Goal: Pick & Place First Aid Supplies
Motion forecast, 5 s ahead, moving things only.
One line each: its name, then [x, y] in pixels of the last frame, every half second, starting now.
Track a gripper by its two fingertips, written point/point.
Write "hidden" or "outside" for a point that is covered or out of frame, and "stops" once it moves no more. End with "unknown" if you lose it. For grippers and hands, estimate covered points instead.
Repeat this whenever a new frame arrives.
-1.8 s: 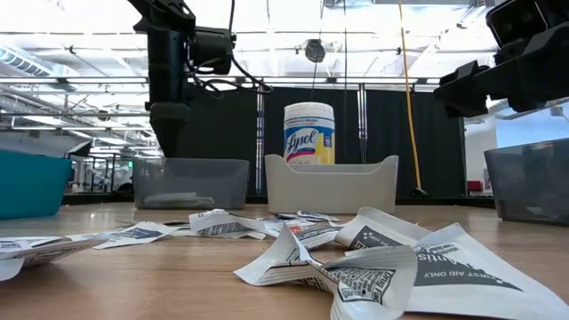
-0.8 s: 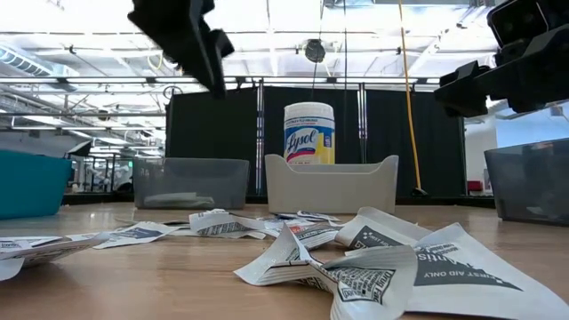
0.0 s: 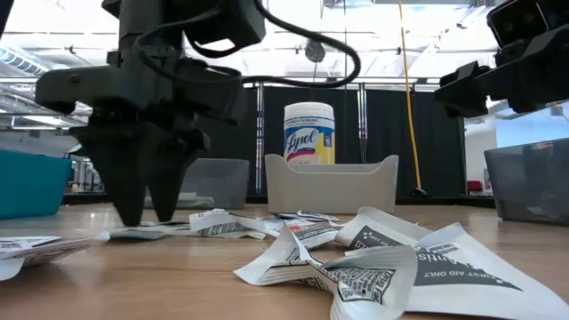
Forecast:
small white medicine packet: [160, 225] [153, 221] [155, 221] [139, 183] [124, 144] [108, 106] [43, 70] hidden hidden hidden hidden
flat white packet with dark label: [136, 232] [127, 220] [131, 221] [133, 222] [136, 222] stops
robot's left gripper: [164, 220]/[132, 225] [147, 221]/[122, 225] [148, 220]/[129, 223] [147, 218]/[137, 220] [154, 182]/[146, 182] [95, 113]/[89, 113] [27, 77]/[22, 76] outside outside outside [88, 86]/[84, 86]
robot's right gripper: [470, 93]/[435, 105] [470, 93]/[435, 105] [470, 93]/[435, 105] [470, 93]/[435, 105] [470, 92]/[435, 104] [470, 92]/[435, 104] [469, 90]/[435, 104] [469, 89]/[435, 104] [469, 89]/[436, 105] [469, 89]/[435, 105] [462, 47]/[427, 65]

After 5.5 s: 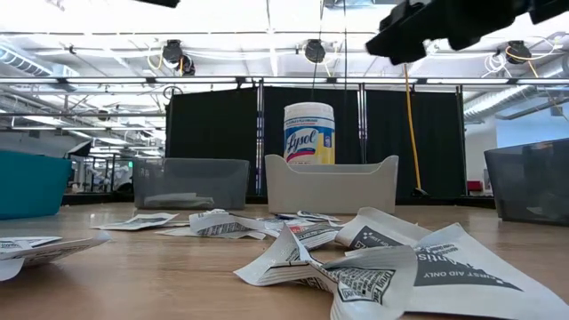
crumpled white packet: hidden hidden hidden hidden hidden [416, 225] [429, 222] [431, 215] [457, 190] [480, 135] [525, 103]
robot's left gripper: [180, 3]/outside [193, 28]/[191, 17] [204, 34]/[203, 24] [218, 37]/[216, 23] [218, 37]/[215, 24] [217, 40]/[214, 28] stops
robot's right gripper: [394, 43]/[366, 59] [344, 158]/[322, 163] [356, 204]/[335, 203] [365, 231]/[342, 225] [397, 261]/[373, 250] [449, 269]/[423, 258] [470, 268]/[448, 259] [463, 262]/[452, 258] [453, 210]/[446, 209] [465, 149]/[460, 150] [517, 108]/[514, 110]

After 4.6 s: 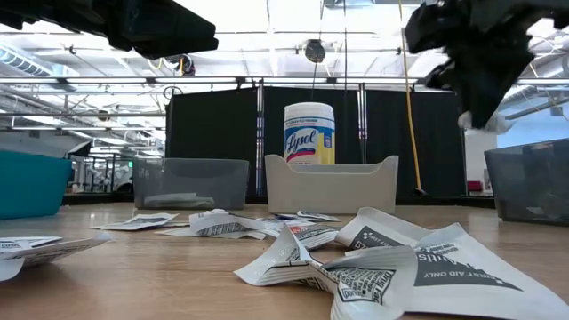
crumpled white packet: [485, 123] [535, 98] hidden hidden hidden hidden hidden hidden hidden hidden hidden
robot's left gripper: [217, 41]/[214, 29] [217, 42]/[214, 29] [217, 42]/[214, 29] [217, 44]/[213, 32] [216, 44]/[213, 32] [222, 49]/[219, 38] stops
robot's right gripper: [476, 137]/[472, 139] [525, 111]/[522, 113] outside [567, 169]/[561, 169] [567, 158]/[549, 160] [475, 79]/[456, 96] [405, 92]/[378, 109] [404, 131]/[372, 145] [420, 145]/[386, 158] [442, 236]/[400, 238] [429, 254]/[400, 251]

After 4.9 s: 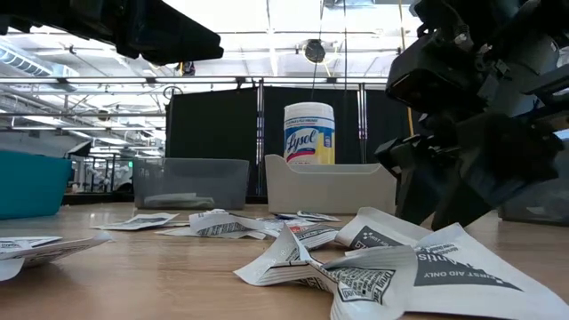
white packet with red and black print: hidden hidden hidden hidden hidden [429, 228] [394, 189] [311, 139] [204, 108] [178, 197] [168, 239]
robot's left gripper: [222, 50]/[219, 40] [222, 50]/[219, 40] [222, 50]/[219, 39] [222, 50]/[219, 39] [222, 50]/[219, 39] [222, 50]/[219, 39] [222, 50]/[219, 40] [223, 48]/[220, 37] [223, 47]/[220, 37] [223, 48]/[219, 38] [220, 46]/[206, 30]
robot's right gripper: [431, 256]/[401, 253] [421, 202]/[383, 205] [429, 260]/[389, 250] [423, 272]/[401, 264] [419, 271]/[408, 267] [407, 263]/[405, 262] [395, 220]/[395, 220] [317, 131]/[317, 131] [217, 121]/[217, 121] [188, 124]/[186, 125] [273, 105]/[248, 113]

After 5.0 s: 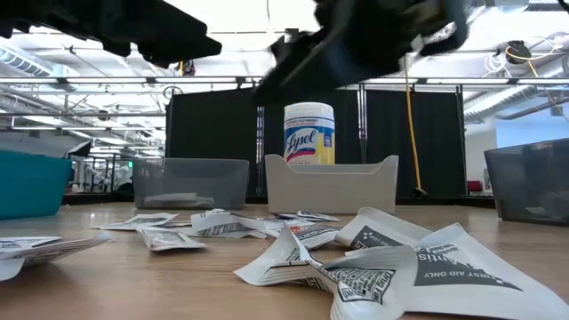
wrapped adhesive bandage: [175, 223] [175, 223] [175, 223] [175, 223] [175, 223] [175, 223] [175, 223] [175, 223] [175, 223] [178, 216] [169, 207]
robot's left gripper: [220, 46]/[206, 30] [218, 96]/[209, 81] [198, 95]/[180, 78] [169, 135]/[144, 124] [151, 198]/[115, 202] [171, 186]/[143, 187] [215, 197]/[206, 197] [197, 223]/[182, 234] [180, 226]/[167, 231] [183, 226]/[177, 229] [183, 218]/[178, 219]
robot's right gripper: [273, 105]/[248, 113] [416, 79]/[387, 92] [452, 66]/[424, 78] [445, 57]/[424, 68] [448, 54]/[425, 66] [450, 59]/[427, 70] [455, 80]/[432, 89] stops

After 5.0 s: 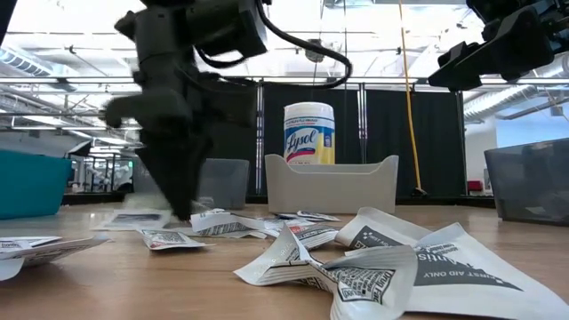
flat white packet with dark label: [134, 220] [116, 226] stops
wrapped adhesive bandage: [169, 207] [186, 145] [188, 128] [183, 146] [180, 195] stops
robot's left gripper: [183, 218]/[178, 219] [201, 143]/[200, 143] [200, 131]/[200, 131] [192, 143]/[191, 144] [183, 151]/[180, 154] [191, 111]/[188, 111] [168, 71]/[160, 62] [184, 58]/[175, 54] [170, 45]/[163, 40] [165, 64]/[160, 61] [165, 63]/[160, 60]
robot's right gripper: [453, 78]/[431, 89] [453, 78]/[431, 89] [453, 78]/[431, 89] [453, 78]/[431, 89] [453, 77]/[431, 89] [438, 70]/[416, 83] [424, 66]/[398, 83] [388, 58]/[358, 78] [317, 56]/[296, 76] [304, 163]/[299, 166] [297, 209]/[297, 203]

